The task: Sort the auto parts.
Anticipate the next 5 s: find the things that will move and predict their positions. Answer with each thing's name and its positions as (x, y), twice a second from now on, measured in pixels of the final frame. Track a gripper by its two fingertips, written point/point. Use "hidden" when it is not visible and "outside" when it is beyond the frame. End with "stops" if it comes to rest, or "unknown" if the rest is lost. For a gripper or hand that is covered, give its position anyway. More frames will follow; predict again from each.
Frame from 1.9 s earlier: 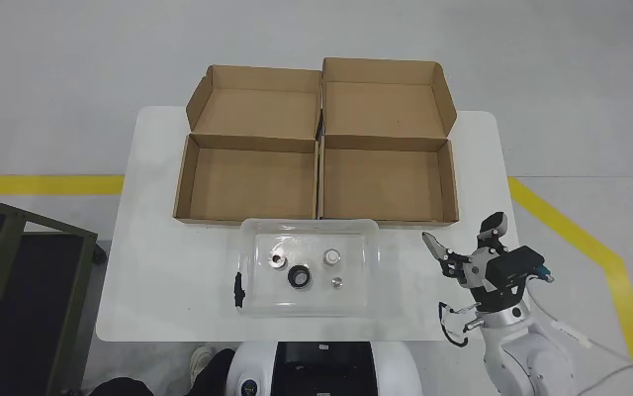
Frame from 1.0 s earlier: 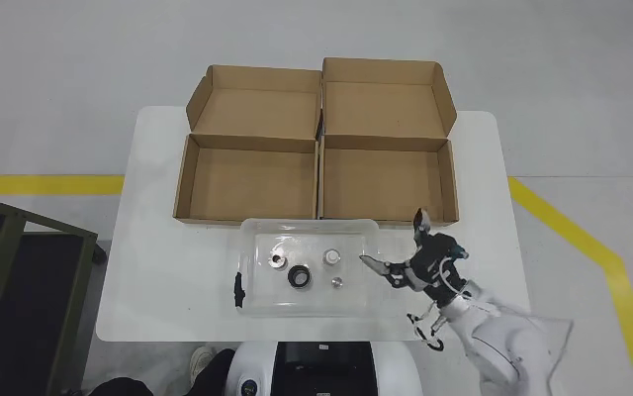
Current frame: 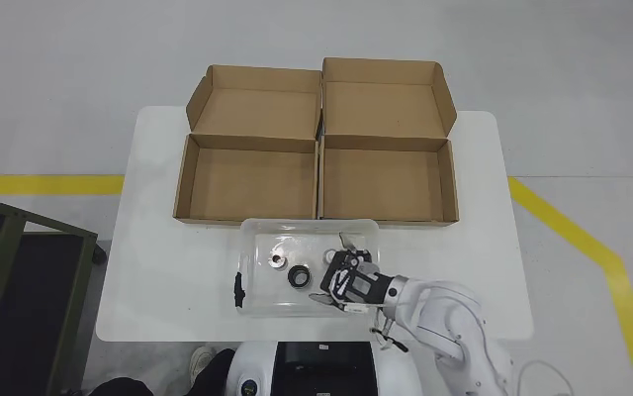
white plastic bottle: (332, 257) hidden hidden hidden hidden hidden (344, 201) (376, 192) (408, 183) (375, 190) (356, 191)
robot's right gripper: (309, 299)/(339, 237) (315, 288)/(344, 230) (315, 274)/(332, 239) (318, 263)/(328, 244) (311, 260)/(322, 238) (302, 231)/(315, 206) (338, 200)/(354, 169) (399, 184)/(417, 149) (397, 189)/(414, 155) (341, 202)/(357, 177) (346, 191)/(361, 173)

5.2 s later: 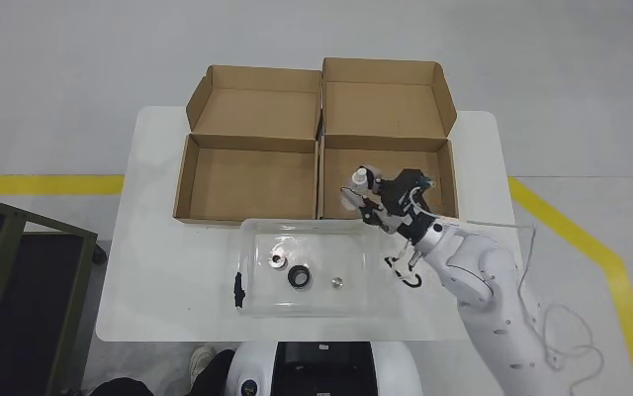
white plastic bottle: (355, 188) (349, 178) (349, 169) (353, 179) (356, 184) stops
robot's right gripper: (342, 188)/(357, 171) (334, 178)/(349, 163) (336, 168)/(351, 156) (336, 171)/(354, 158) (328, 185)/(377, 147) (311, 243)/(351, 185) (312, 281)/(340, 216) (321, 302)/(342, 237) (328, 300)/(342, 247) (332, 295)/(341, 256) (333, 292)/(337, 267)

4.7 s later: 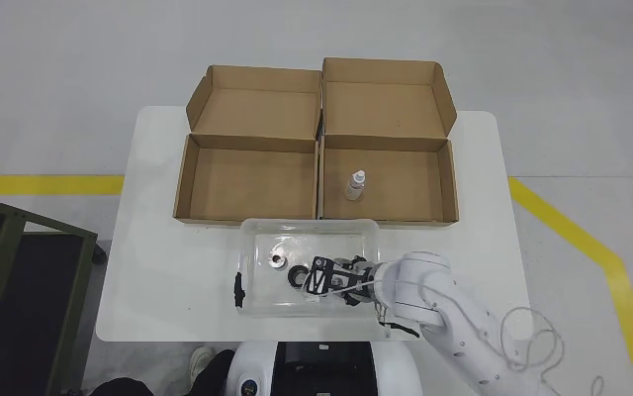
small metal fitting: (337, 282) hidden hidden (301, 246) (299, 224) (309, 212) (322, 203) (349, 198) (380, 197) (386, 193) hidden
robot's right gripper: (334, 294)/(341, 261) (332, 284)/(334, 277) (324, 275)/(325, 268) (300, 252)/(302, 244) (288, 227)/(293, 217) (315, 200)/(321, 189) (319, 205)/(325, 193) (341, 199)/(346, 191) (375, 196)/(380, 190) (377, 190)/(382, 185) (376, 190)/(381, 186)

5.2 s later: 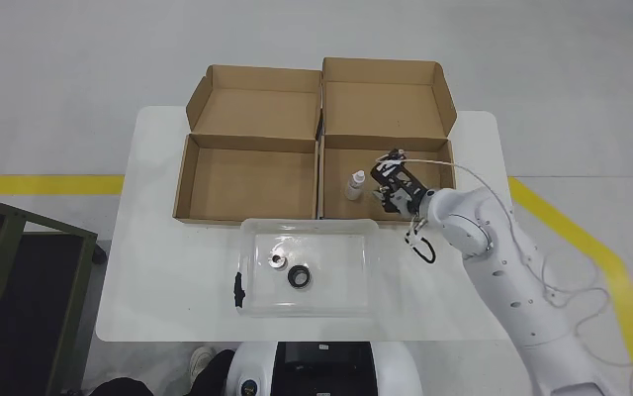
black cylindrical sleeve: (299, 276) (299, 276) (299, 276) (299, 276) (299, 276) (299, 276) (299, 276) (299, 275) (299, 274) (288, 253) (281, 230)
robot's right gripper: (375, 190)/(379, 187) (372, 193)/(382, 183) (365, 193)/(385, 173) (344, 229)/(368, 193) (304, 290)/(319, 244) (294, 297)/(306, 249) (290, 298)/(302, 250) (291, 288)/(297, 261) (287, 285)/(294, 256) (277, 273)/(287, 241) (264, 246)/(278, 211)

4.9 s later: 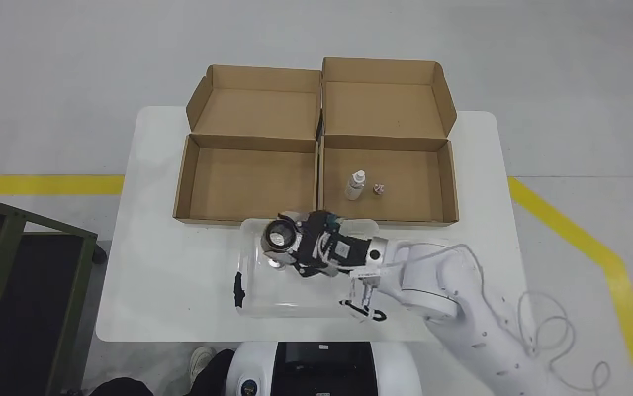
black cylindrical sleeve: (280, 237) (287, 203) (327, 179) (339, 179) (329, 184) (287, 199) (275, 197) (266, 193) (262, 188) hidden hidden
robot's right gripper: (266, 252)/(279, 217) (273, 220)/(290, 182) (316, 195)/(335, 156) (346, 187)/(364, 146) (313, 202)/(330, 162) (272, 216)/(288, 182) (261, 212)/(277, 183) (251, 202)/(267, 177) (249, 195)/(264, 173) stops

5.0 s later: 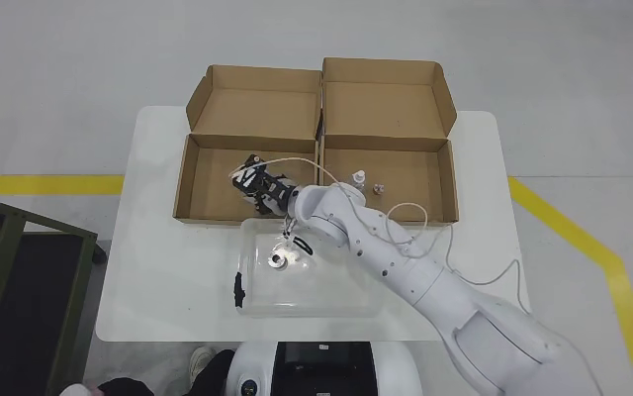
silver metal bushing: (278, 260) (278, 260) (278, 260) hidden hidden (278, 260) (278, 260) (273, 259) (268, 251) (278, 237) (310, 215)
robot's right gripper: (245, 199)/(261, 176) (226, 215)/(258, 160) (226, 265)/(251, 195) (249, 293)/(264, 224) (264, 286)/(274, 228) (270, 284)/(280, 233) (271, 275)/(276, 247) (264, 272)/(267, 254) (251, 270)/(256, 249) (261, 244)/(270, 221) (294, 221)/(306, 195)

